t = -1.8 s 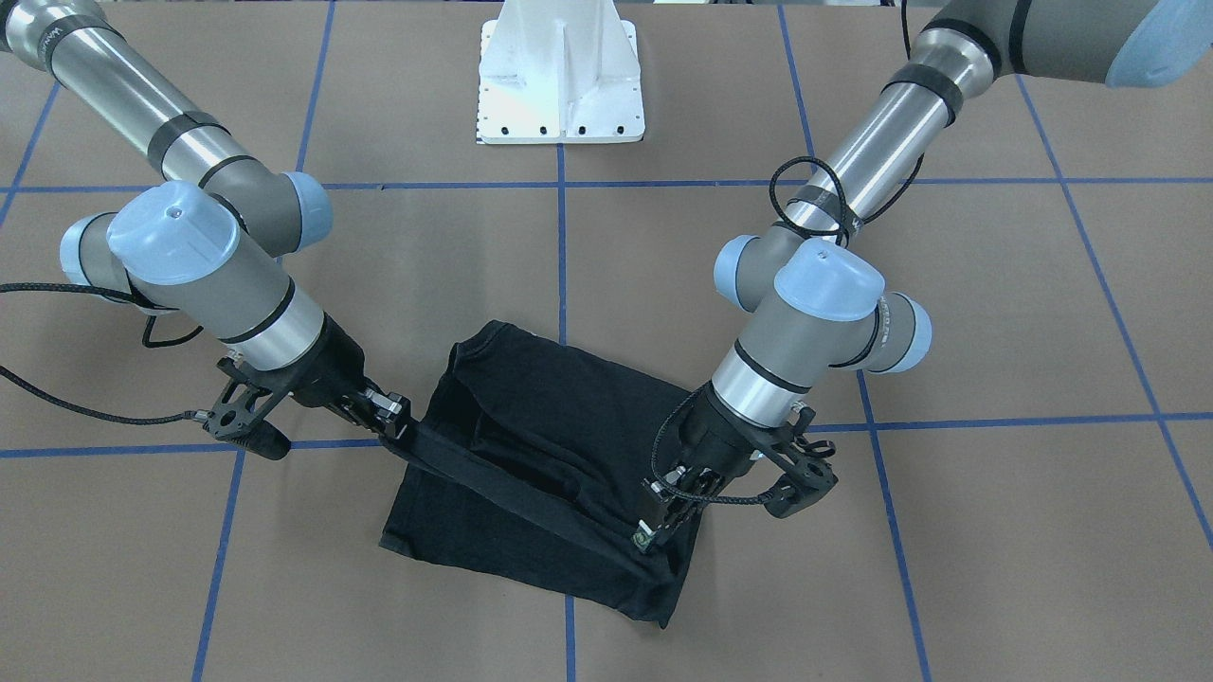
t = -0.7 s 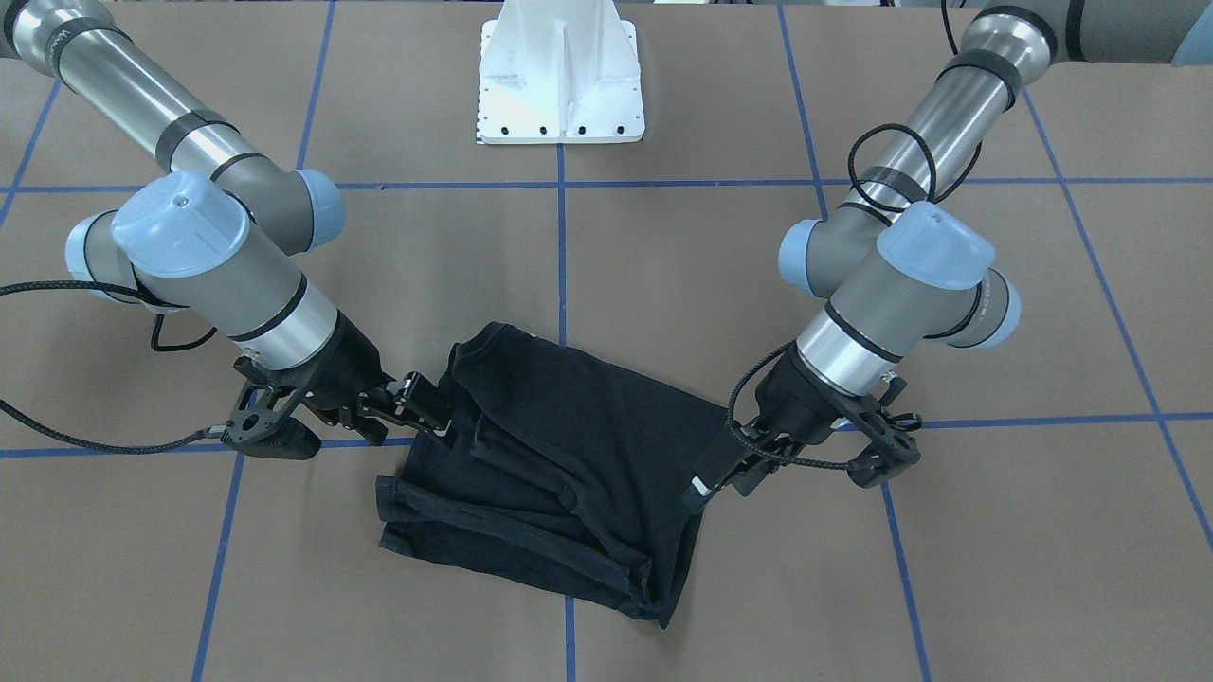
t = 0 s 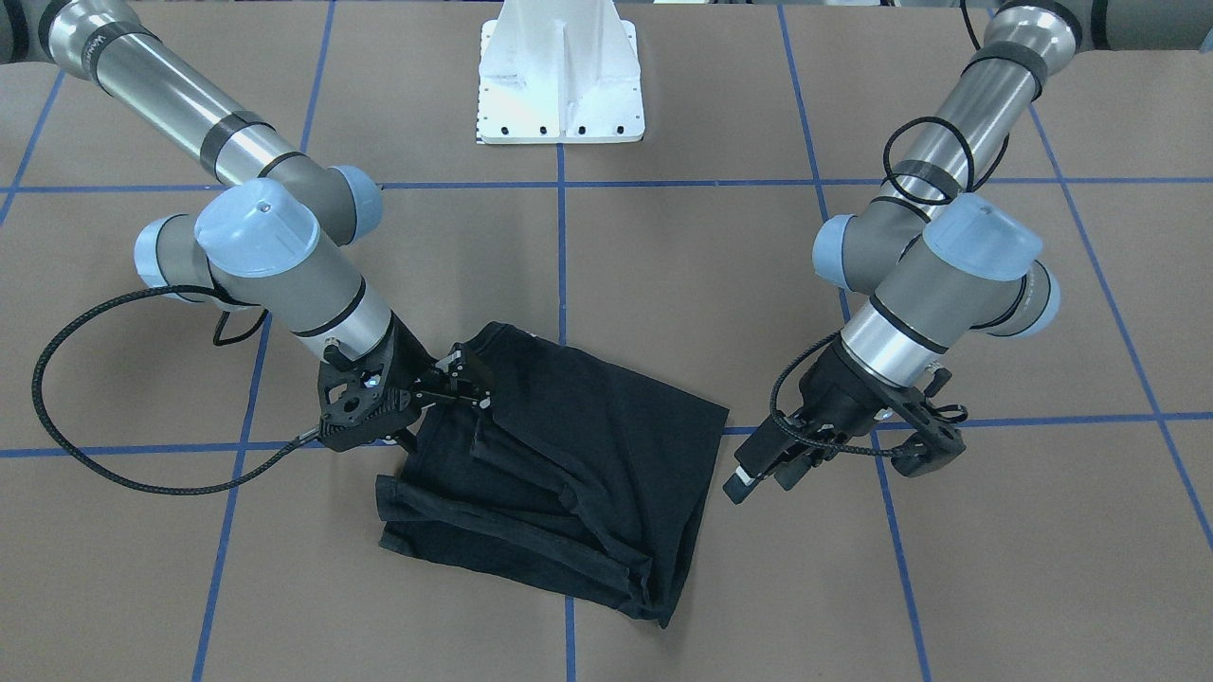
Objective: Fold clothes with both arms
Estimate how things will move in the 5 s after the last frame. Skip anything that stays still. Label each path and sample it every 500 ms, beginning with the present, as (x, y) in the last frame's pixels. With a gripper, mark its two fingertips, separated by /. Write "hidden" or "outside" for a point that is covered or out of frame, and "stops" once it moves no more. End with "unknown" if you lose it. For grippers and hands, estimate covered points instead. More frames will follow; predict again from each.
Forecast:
robot's left gripper: (777, 488)/(730, 498) (789, 494)/(742, 505) (802, 497)/(755, 510) (812, 497)/(766, 510) (817, 498)/(771, 511) (817, 497)/(771, 510) (816, 496)/(770, 509) (814, 496)/(768, 509) stops
robot's right gripper: (485, 420)/(415, 447) (488, 426)/(439, 450) (493, 431)/(451, 453) (500, 446)/(464, 465) (501, 448)/(468, 465) (504, 442)/(478, 456) (498, 443)/(476, 455) (485, 451)/(484, 451) (463, 473)/(462, 473) (418, 502)/(418, 502) (413, 510)/(402, 514)

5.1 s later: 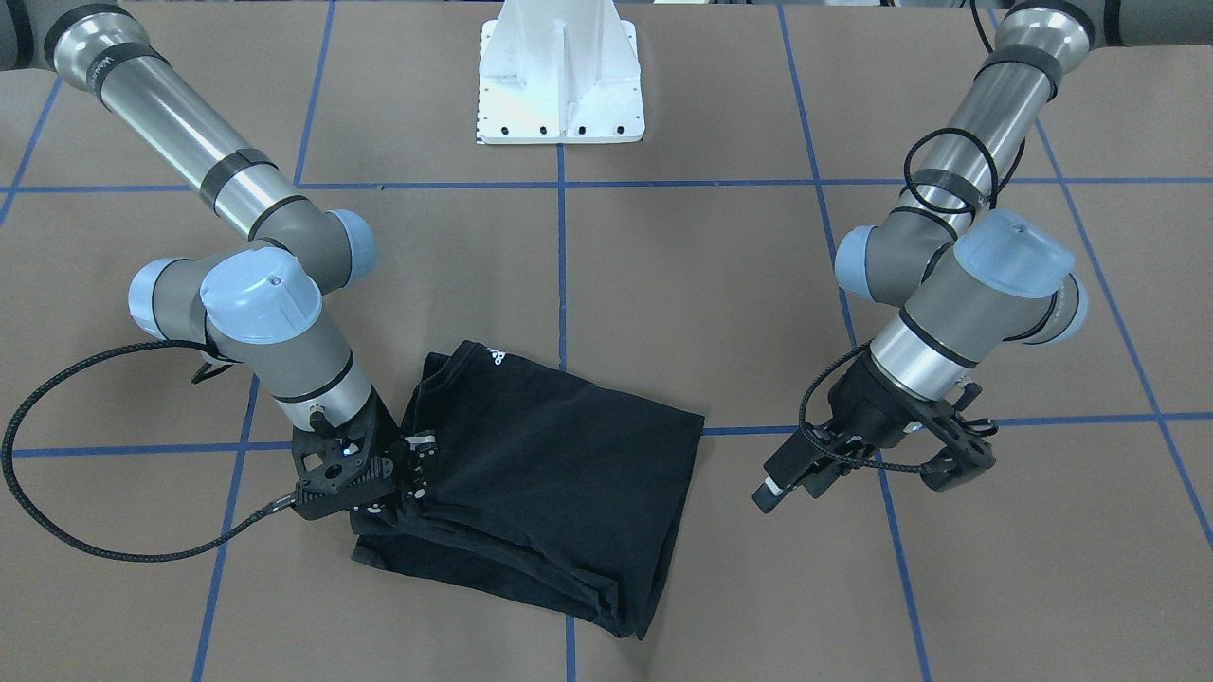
robot's left gripper: (806, 495)/(759, 507) (810, 496)/(760, 504) (952, 498)/(893, 491) (1146, 494)/(1073, 490) outside/(1206, 403) outside outside outside outside outside outside
robot's right gripper: (422, 508)/(392, 518) (409, 500)/(332, 523) (274, 498)/(179, 512) (86, 432)/outside (29, 333)/outside outside outside outside outside outside outside

